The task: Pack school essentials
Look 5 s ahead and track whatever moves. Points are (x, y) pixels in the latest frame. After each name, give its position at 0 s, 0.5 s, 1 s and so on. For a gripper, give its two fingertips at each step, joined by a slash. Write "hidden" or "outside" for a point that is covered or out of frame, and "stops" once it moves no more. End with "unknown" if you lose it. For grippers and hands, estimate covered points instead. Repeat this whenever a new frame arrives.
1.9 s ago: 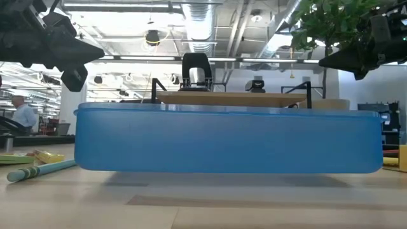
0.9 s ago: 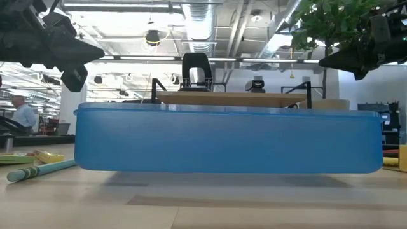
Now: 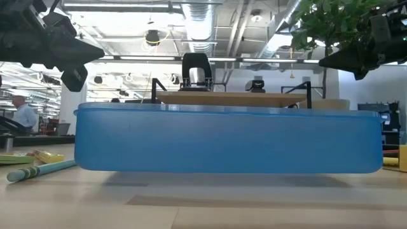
robot's right gripper: (319, 62)/(319, 63) (319, 62)/(319, 63) (319, 62)/(319, 63) (319, 62)/(319, 63) (318, 26)/(318, 28) (296, 32)/(296, 34) (309, 42)/(308, 47) (341, 88)/(337, 92) (355, 131)/(347, 130) (350, 152)/(342, 150) (342, 165)/(335, 161)

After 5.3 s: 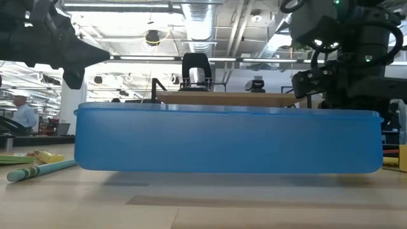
yellow marker: (368, 160) (368, 159) (368, 159) (368, 159) (365, 155) (360, 149) (328, 110) hidden hidden hidden hidden
robot's left gripper: (109, 57)/(109, 57) (109, 58)/(109, 58) (109, 56)/(109, 56) (108, 55)/(108, 55) (108, 55)/(108, 55) (108, 55)/(108, 55) (108, 55)/(108, 55) (108, 55)/(108, 55) (107, 54)/(107, 54) (108, 56)/(108, 56) (101, 40)/(101, 40)
robot's right gripper: (343, 170)/(337, 166) (340, 161)/(339, 161) (317, 112)/(317, 112) (348, 140)/(340, 138) (366, 174)/(354, 168) (356, 151)/(354, 151) (340, 120)/(340, 120) (275, 73)/(275, 73) (243, 123)/(241, 123) (247, 115)/(238, 118) (240, 40)/(232, 52)

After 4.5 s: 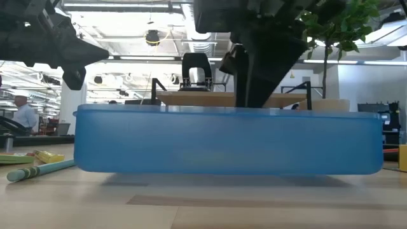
flat yellow stick: (48, 156) (48, 156) (48, 156) (48, 156) (48, 157) (47, 155) (68, 128) (123, 55) hidden hidden hidden
teal pencil: (46, 169) (46, 169) (46, 169) (46, 169) (46, 169) (58, 169) (101, 167) (102, 167) (100, 167) stops
robot's left gripper: (108, 56)/(108, 56) (101, 40)/(101, 40) (91, 59)/(86, 55) (70, 102)/(40, 98) (65, 153)/(32, 159) (57, 168)/(41, 172) (81, 134)/(80, 134) (170, 34)/(170, 34) (229, 117)/(229, 117) (233, 119)/(233, 116) (199, 9)/outside
robot's right gripper: (247, 115)/(238, 118) (240, 40)/(232, 52) outside outside outside outside outside outside outside outside (324, 27)/(319, 36)

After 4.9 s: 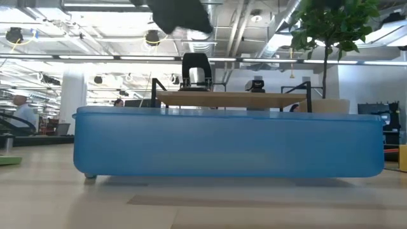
robot's left gripper: (210, 28)/(206, 19) outside outside outside outside outside outside outside stops
robot's right gripper: (316, 4)/(310, 15) (348, 104)/(346, 106) (365, 140)/(365, 140) (375, 167)/(372, 163) (371, 163)/(369, 160) (368, 154)/(365, 151) (355, 136)/(353, 134) (330, 128)/(329, 129) (346, 154)/(340, 149) (347, 168)/(343, 162) (335, 148)/(335, 148)

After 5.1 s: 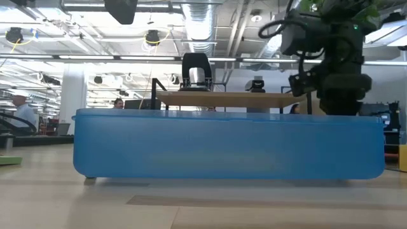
red and black pen: (384, 156) (379, 157) (375, 158) hidden hidden hidden hidden hidden hidden hidden hidden
robot's right gripper: (334, 144)/(334, 144) (332, 131)/(331, 132) (358, 135)/(347, 134) (372, 152)/(342, 143) (362, 157)/(331, 147) (349, 153)/(318, 144) (337, 155)/(307, 144) (338, 159)/(307, 150) (330, 160)/(305, 153) (333, 168)/(318, 164) (343, 150)/(330, 147)

